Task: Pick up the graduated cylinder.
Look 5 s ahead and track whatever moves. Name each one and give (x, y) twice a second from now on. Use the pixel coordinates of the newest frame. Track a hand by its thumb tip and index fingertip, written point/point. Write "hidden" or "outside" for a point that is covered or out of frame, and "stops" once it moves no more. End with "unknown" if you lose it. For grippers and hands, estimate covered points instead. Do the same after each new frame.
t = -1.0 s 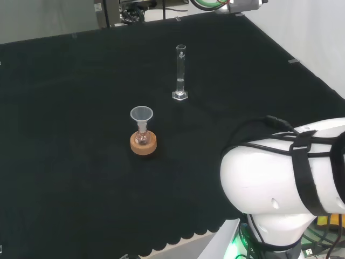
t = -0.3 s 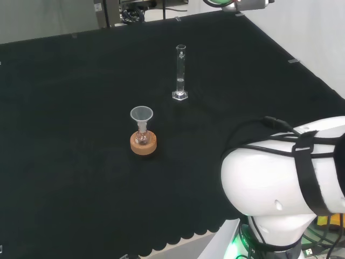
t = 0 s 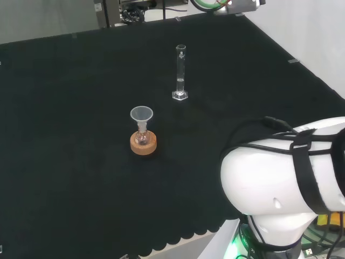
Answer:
white robot hand: outside outside outside (182, 18)/(189, 0) (190, 15)/(196, 0) outside (197, 23)/(202, 2) (195, 33)/(199, 12) (192, 50)/(196, 29) (189, 61)/(191, 39) (186, 65)/(185, 44)

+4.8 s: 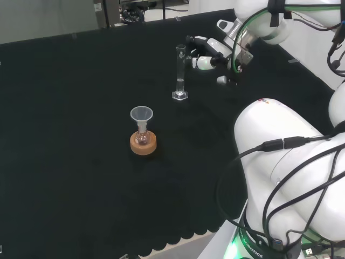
white robot hand: (188, 62)/(188, 40) (183, 71)/(181, 50) (179, 74)/(177, 52) (176, 76)/(174, 54) (175, 76)/(174, 55) (175, 76)/(173, 56) (175, 75)/(173, 56) (175, 75)/(173, 57) (175, 74)/(172, 63) (175, 73)/(173, 67) (176, 68)/(176, 61)

